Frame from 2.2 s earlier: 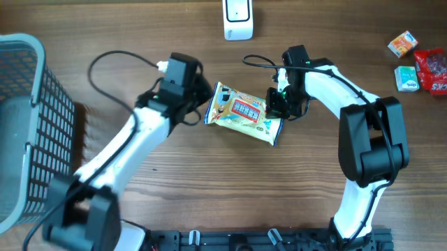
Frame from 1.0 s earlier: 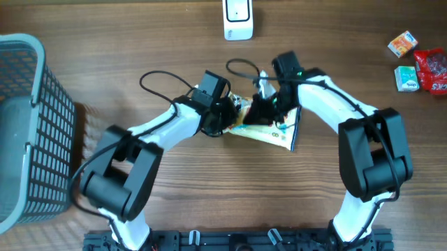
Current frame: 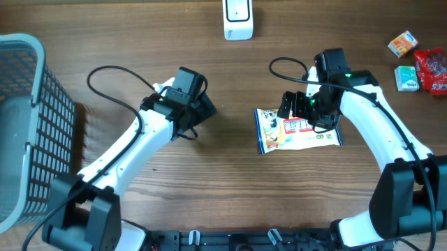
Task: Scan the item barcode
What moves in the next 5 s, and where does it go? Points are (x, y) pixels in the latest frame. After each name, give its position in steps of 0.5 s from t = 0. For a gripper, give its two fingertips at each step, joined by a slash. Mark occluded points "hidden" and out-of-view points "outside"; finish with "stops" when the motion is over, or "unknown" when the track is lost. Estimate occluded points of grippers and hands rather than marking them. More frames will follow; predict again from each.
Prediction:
pale yellow wet wipes pack: (299, 128) (299, 128) (297, 128) (291, 132) hidden hidden hidden hidden (247, 135) stops
robot's left gripper: (179, 125)/(207, 107) (244, 131)/(270, 119) (257, 130)/(282, 120) (263, 130)/(265, 130) (229, 113)/(229, 113) (157, 105)/(157, 105) (217, 121)/(237, 117) (166, 129)/(184, 117) (252, 141)/(272, 137) (201, 147)/(227, 132) (216, 135)/(229, 123)
robot's right gripper: (279, 114)/(309, 121) (343, 100)/(365, 118) (310, 117)/(325, 129) (304, 124)/(322, 137) (312, 119)/(334, 129) (313, 115)/(335, 126) (312, 118)/(335, 129) (312, 117)/(334, 127) (304, 117)/(327, 127) (299, 113)/(323, 122) (275, 123)/(286, 126)

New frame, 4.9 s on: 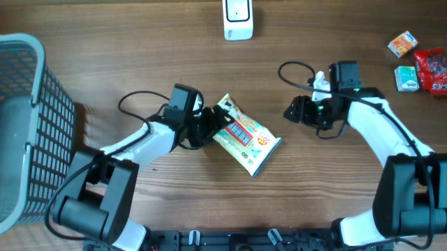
pale yellow wet wipes pack: (247, 135) (231, 132) (168, 125) (129, 111) (165, 124) (184, 129) (199, 130) (224, 139) (220, 137) (215, 130) (215, 127)
robot's left gripper: (215, 136)/(233, 122) (222, 134)/(222, 134) (152, 127)/(152, 127) (128, 114)/(128, 114) (209, 134)/(228, 136) (141, 115)/(163, 101) (198, 127)/(204, 124) (171, 113)/(196, 99) (146, 129)/(174, 110) (145, 134)/(173, 116) (152, 131)/(180, 115)
robot's right gripper: (284, 115)/(300, 120) (264, 135)/(272, 137) (263, 134)/(272, 137) (263, 134)/(272, 136) (260, 133)/(273, 137) (241, 127)/(249, 129) (235, 131)/(243, 134) (260, 126)/(275, 138) (221, 129)/(242, 150) (226, 128)/(229, 131) (240, 123)/(242, 124)

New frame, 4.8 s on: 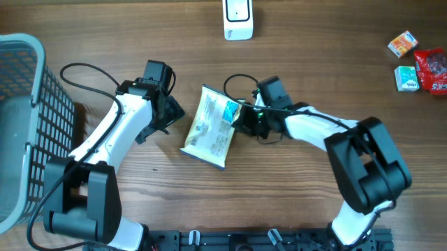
pale yellow wet wipes pack: (212, 126) (219, 129) (237, 139) (251, 140) (254, 110) (256, 78) (257, 53) (282, 46) (337, 44) (393, 43) (410, 57)
robot's left gripper: (144, 134)/(172, 116) (182, 133)/(206, 119) (220, 138)/(222, 136) (238, 146)/(241, 144) (226, 141)/(243, 127) (152, 131)/(170, 107) (147, 131)/(166, 108) stops
robot's right gripper: (234, 124)/(234, 125) (232, 126)/(255, 136) (233, 127)/(256, 138) (233, 127)/(242, 133) (243, 132)/(244, 132) (255, 57)/(255, 59) (258, 40)/(258, 42) outside (217, 7)/(218, 6) outside (416, 49)/(439, 44)

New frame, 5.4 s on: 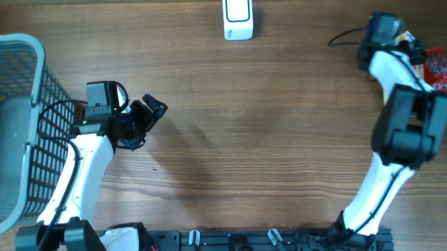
pale yellow wet wipes pack: (404, 78) (407, 83) (409, 86) stops
robot's left gripper: (146, 131)/(166, 108) (146, 132)/(165, 108) (146, 132)/(165, 108) (146, 132)/(165, 108) (146, 132)/(165, 108) (146, 132)/(165, 108) (146, 132)/(165, 108) (146, 132)/(165, 108) (146, 130)/(176, 131) (126, 131)/(162, 136) (116, 133)/(152, 132)
robot's right gripper: (393, 61)/(428, 55) outside/(423, 14) (328, 152)/(359, 157) (330, 160)/(366, 158) (292, 180)/(326, 144) (298, 141)/(336, 121) (312, 132)/(350, 125) stops

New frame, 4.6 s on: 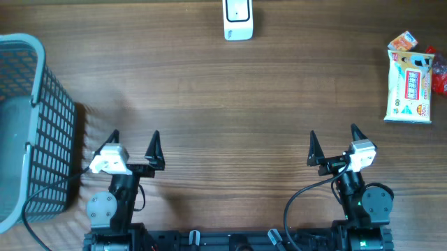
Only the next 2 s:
robot's left gripper: (119, 130)/(155, 131) (114, 133)/(152, 133) (107, 134)/(146, 132) (103, 136)/(141, 131) (103, 136)/(141, 131)

